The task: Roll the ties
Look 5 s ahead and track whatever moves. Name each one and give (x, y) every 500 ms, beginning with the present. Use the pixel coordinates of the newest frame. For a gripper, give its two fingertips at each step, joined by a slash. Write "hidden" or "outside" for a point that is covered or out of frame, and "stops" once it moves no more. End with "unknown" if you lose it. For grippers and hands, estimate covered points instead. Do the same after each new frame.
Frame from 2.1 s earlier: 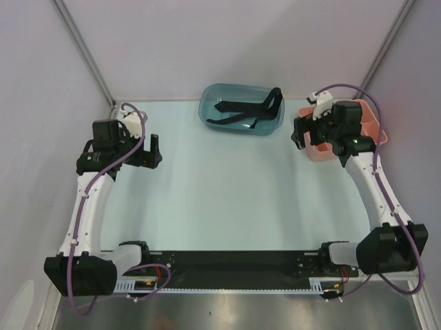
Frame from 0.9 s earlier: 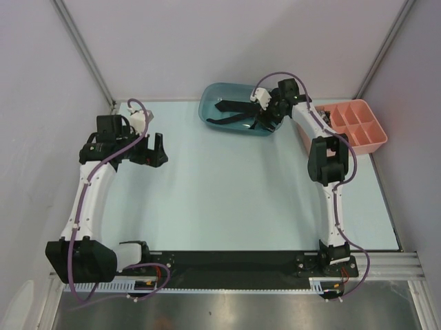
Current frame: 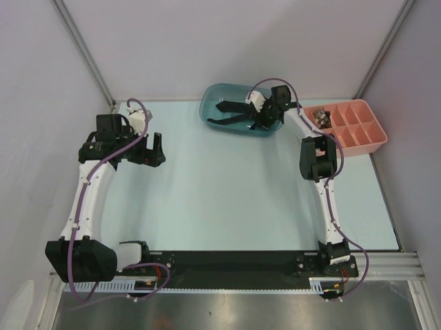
dark necktie: (251, 110) (249, 110) (248, 108) (249, 106) (250, 84) (247, 86) (241, 110) (230, 148) (215, 169) stops
robot's left gripper: (143, 153)/(164, 158) (143, 153)/(164, 158) (143, 149)/(164, 155) (146, 143)/(166, 150) (150, 137)/(169, 145) (152, 130)/(171, 140) (156, 139)/(174, 154) (165, 167)/(176, 188) (179, 190)/(186, 212) (207, 189)/(210, 211) (230, 184)/(230, 204)
robot's right gripper: (259, 125)/(264, 115) (260, 116)/(260, 116) (261, 98)/(261, 98) (262, 76)/(262, 76) (259, 44)/(259, 44) (252, 1)/(252, 1) (251, 35)/(251, 35) (199, 114)/(199, 114) (188, 140)/(194, 133) (239, 143)/(249, 138) (256, 167)/(264, 166)

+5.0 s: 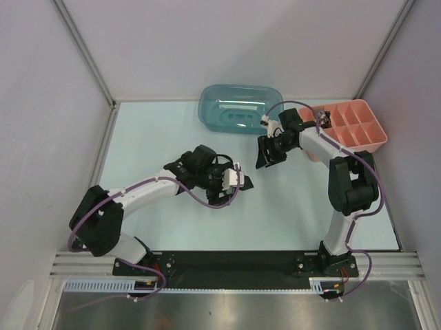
dark necktie: (214, 171) (214, 171) (214, 171) (205, 165) (193, 166) (205, 171) (206, 171) (206, 171) (204, 169) (207, 171) (213, 172)
robot's left gripper: (230, 184)/(230, 204) (235, 193)/(234, 201) (227, 188)/(227, 188) (188, 137)/(188, 137) (141, 143)/(141, 143) (150, 151)/(150, 151) (154, 150)/(154, 150) (143, 139)/(149, 139) (155, 168)/(163, 165) (165, 171)/(173, 167) (175, 167)/(179, 165)
robot's right gripper: (257, 167)/(265, 166) (249, 171)/(256, 170) (247, 175)/(254, 173) (242, 179)/(249, 175) (238, 178)/(238, 178) (254, 187)/(259, 179) (234, 177)/(239, 170) (235, 177)/(235, 177) (237, 179)/(237, 179) (242, 184)/(242, 184) (247, 185)/(247, 185)

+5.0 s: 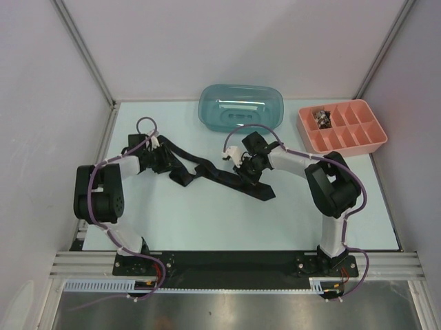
dark necktie: (212, 172) (221, 172) (223, 173) stops
robot's left gripper: (175, 167)/(180, 165) (157, 155)/(157, 155) (133, 142)/(133, 142) (133, 143)/(133, 143) (142, 144)/(142, 144) (136, 136)/(146, 140) (141, 150)/(150, 149) (147, 157)/(152, 153) (151, 162)/(152, 154) (152, 158)/(152, 155) (155, 162)/(155, 162)
robot's right gripper: (246, 185)/(246, 185) (259, 187)/(259, 187) (274, 191)/(274, 191) (279, 192)/(279, 192) stops

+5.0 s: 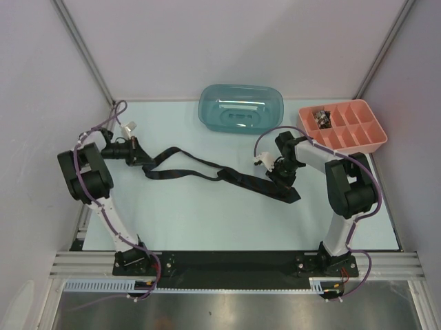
robot's left gripper: (155, 162)/(155, 162) (141, 123)/(141, 123) (131, 129)/(131, 129) (131, 131)/(138, 137) (154, 124)/(166, 135) (190, 147)/(196, 160) (192, 166)/(195, 173) (202, 172)/(205, 177) (198, 174)/(201, 177) (192, 174)/(198, 181) (184, 163)/(194, 173)
robot's right gripper: (281, 193)/(281, 193) (281, 193)/(281, 193) (281, 193)/(281, 193) (281, 193)/(281, 193) (281, 193)/(281, 193) (281, 193)/(281, 193) (281, 193)/(281, 193) (280, 193)/(280, 193) (282, 194)/(282, 194) (298, 195)/(298, 195) (280, 192)/(286, 181)

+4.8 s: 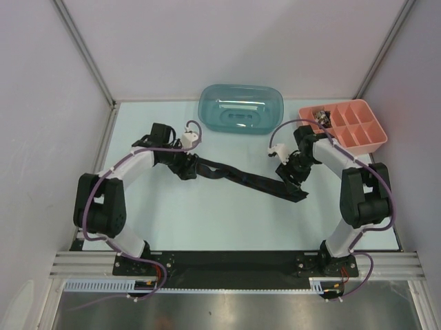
dark necktie: (225, 173) (227, 174) (247, 180) (252, 182) (252, 182) (252, 180) (253, 179) (256, 179) stops
robot's left gripper: (186, 166)/(196, 176) (171, 157)/(182, 165) (157, 152)/(169, 158) (188, 135)/(196, 147) (202, 140)/(204, 154) (202, 148)/(202, 149) (216, 127)/(216, 127) (225, 133)/(225, 133) (227, 135)/(227, 135) (230, 131)/(230, 131) (233, 132)/(233, 132)
robot's right gripper: (289, 191)/(294, 182) (278, 191)/(281, 184) (303, 200)/(303, 198) (280, 177)/(285, 168) (258, 172)/(264, 166) (247, 162)/(255, 155) (234, 146)/(245, 135) (228, 141)/(239, 128) (235, 135)/(242, 127) (235, 139)/(245, 128) (238, 130)/(238, 130)

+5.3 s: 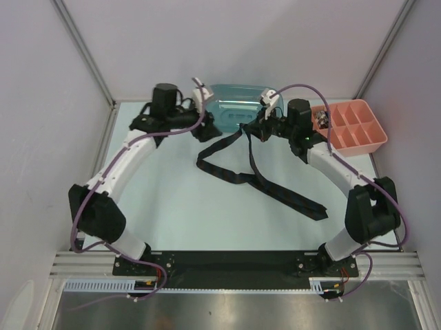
dark necktie: (260, 179) (265, 179) (269, 179) (269, 179) (267, 173) (255, 175) (236, 184) stops
robot's left gripper: (215, 121)/(222, 133) (202, 135)/(204, 155) (214, 151)/(210, 168) (217, 171)/(213, 184) (220, 142)/(220, 142) (188, 141)/(189, 141) (138, 176)/(155, 166) (172, 159)/(188, 166) (191, 164)/(201, 169) (173, 143)/(173, 143) (153, 162)/(153, 162)
robot's right gripper: (244, 127)/(244, 127) (261, 129)/(261, 129) (266, 129)/(266, 129) (269, 131)/(269, 131) (270, 133)/(270, 133) (250, 142)/(250, 142) (215, 154)/(215, 153) (205, 154)/(205, 153) (206, 149)/(206, 148) (229, 153)/(237, 142) (283, 171)/(291, 166)

